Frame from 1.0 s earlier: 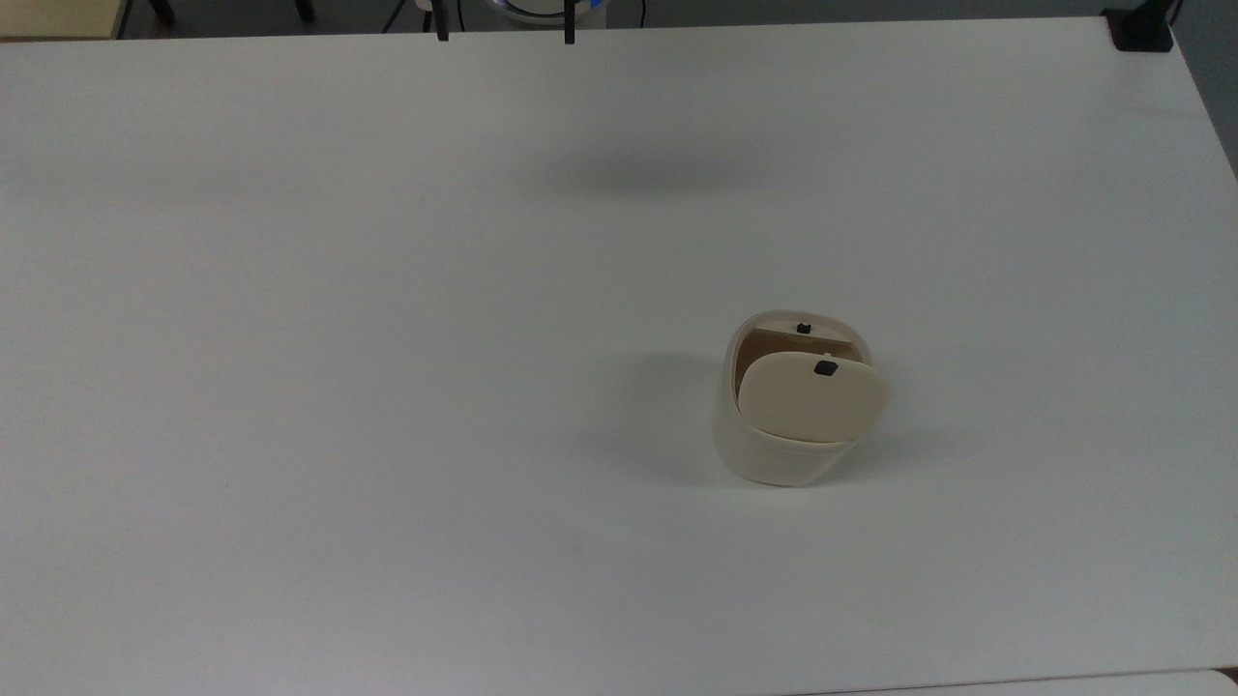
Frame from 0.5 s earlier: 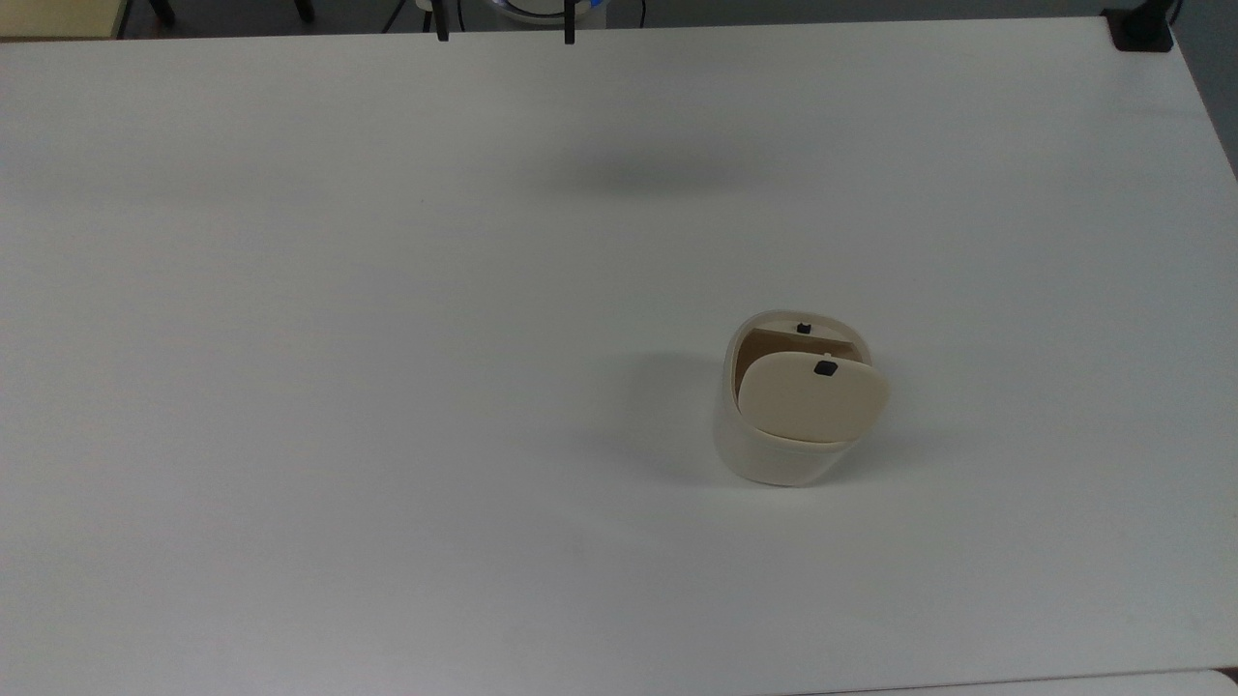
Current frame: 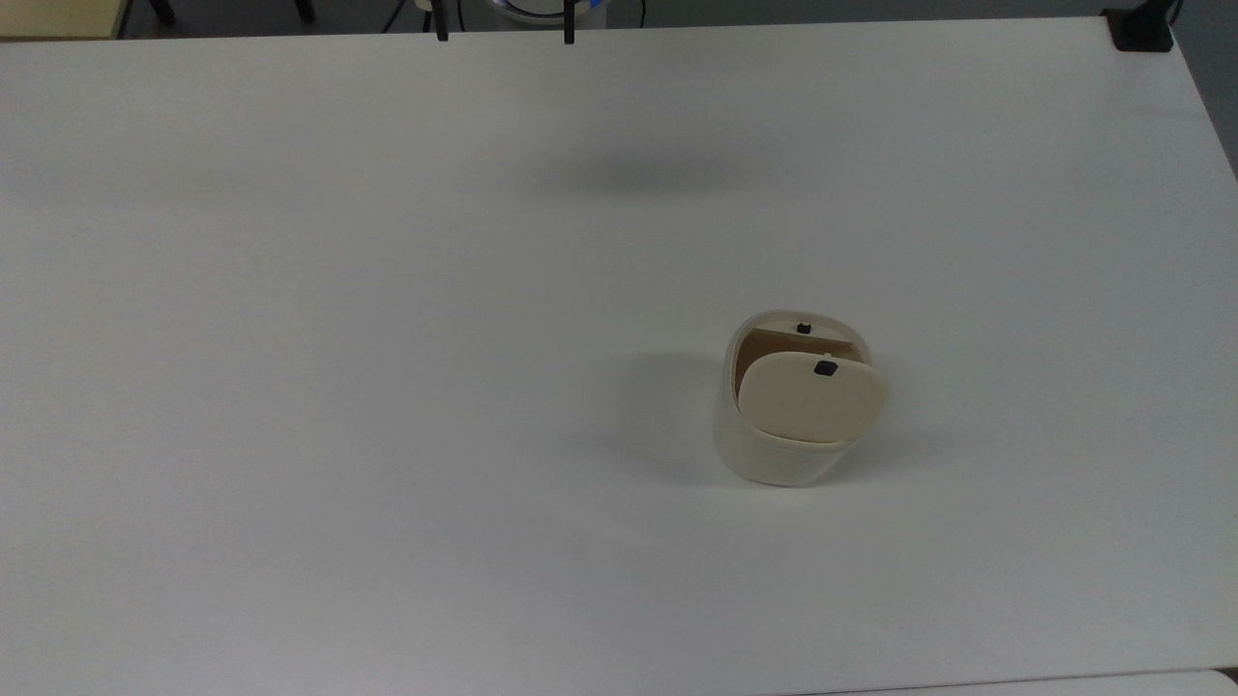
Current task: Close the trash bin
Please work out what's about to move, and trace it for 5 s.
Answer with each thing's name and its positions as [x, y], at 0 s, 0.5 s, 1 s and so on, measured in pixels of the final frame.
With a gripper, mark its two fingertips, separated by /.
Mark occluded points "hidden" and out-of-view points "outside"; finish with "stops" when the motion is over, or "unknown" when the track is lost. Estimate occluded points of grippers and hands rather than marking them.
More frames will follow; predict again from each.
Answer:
gripper: [450, 36]/[564, 39] [452, 47]/[565, 47] [484, 97]/[603, 93] [587, 174]/[701, 195] [689, 280]/[738, 299] [779, 345]/[780, 346] [820, 358]/[821, 358] [819, 372]/[820, 372] [819, 374]/[820, 374] [826, 375]/[826, 376] [830, 369]/[831, 370]

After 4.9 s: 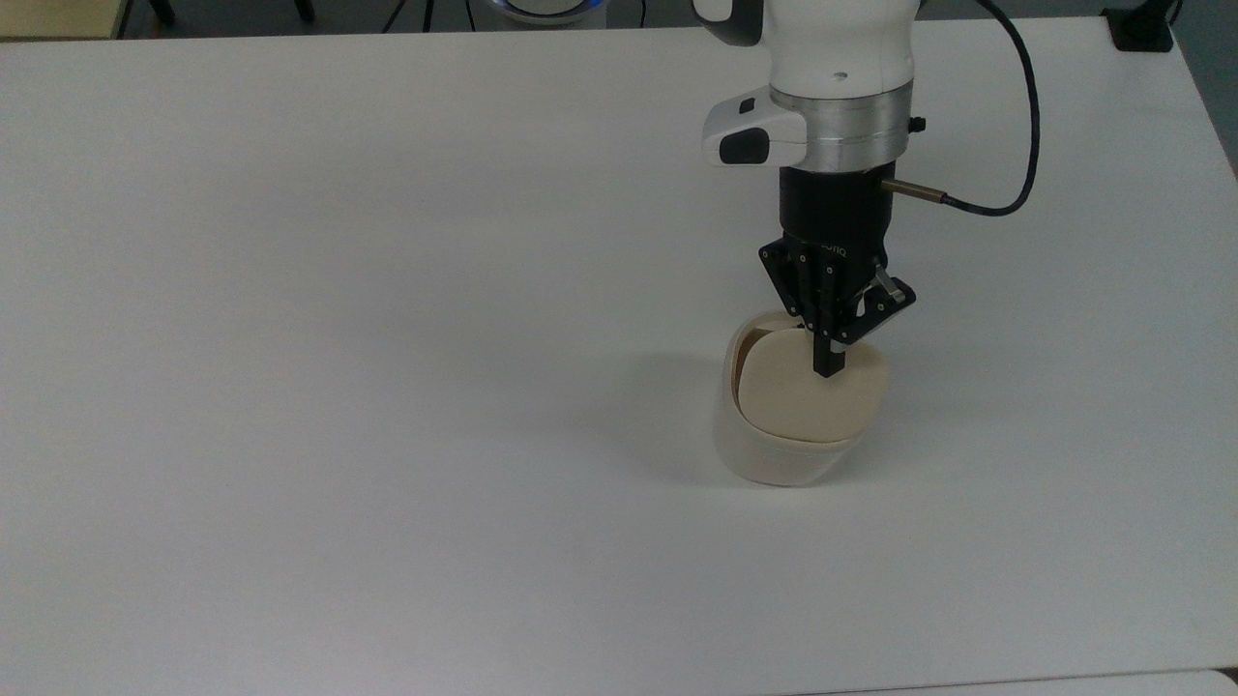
gripper: [830, 370]/[831, 371] [835, 352]/[836, 352] [826, 340]/[827, 340] [810, 340]/[811, 340] [807, 340]/[808, 341] [754, 267]/[755, 267] [623, 125]/[624, 125] [491, 32]/[492, 32] [449, 54]/[472, 55] [387, 62]/[499, 57] [415, 49]/[525, 40]

